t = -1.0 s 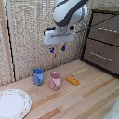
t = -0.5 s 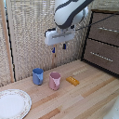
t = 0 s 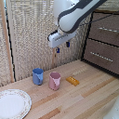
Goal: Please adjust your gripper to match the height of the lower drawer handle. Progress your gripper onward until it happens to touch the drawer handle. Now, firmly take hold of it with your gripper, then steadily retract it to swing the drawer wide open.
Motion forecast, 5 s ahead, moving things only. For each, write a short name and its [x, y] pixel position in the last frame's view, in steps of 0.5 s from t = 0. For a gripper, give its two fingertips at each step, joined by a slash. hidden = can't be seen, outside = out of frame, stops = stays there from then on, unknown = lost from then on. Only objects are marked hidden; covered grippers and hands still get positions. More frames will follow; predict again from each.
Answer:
brown fabric drawer: [104, 56] [104, 56] [104, 56] [104, 56] [104, 56] [104, 56] [104, 56] [104, 56] [104, 56] [104, 56] [101, 58]
gripper: [67, 47]/[59, 51] [72, 46]/[64, 53] [78, 47]/[72, 55] [85, 49]/[79, 57] [88, 51]/[84, 60] [91, 52]/[88, 60] [97, 51]/[94, 60] [106, 51]/[102, 59] [105, 53]/[102, 60] [105, 56]/[104, 58] [99, 59]/[98, 60]

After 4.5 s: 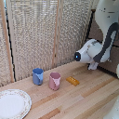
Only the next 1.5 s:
brown fabric drawer: [104, 56] [101, 58] [99, 60] [97, 62]
gripper: [105, 56]/[104, 58] [99, 59]/[98, 60] [92, 62]/[91, 63] [90, 58]/[88, 62]

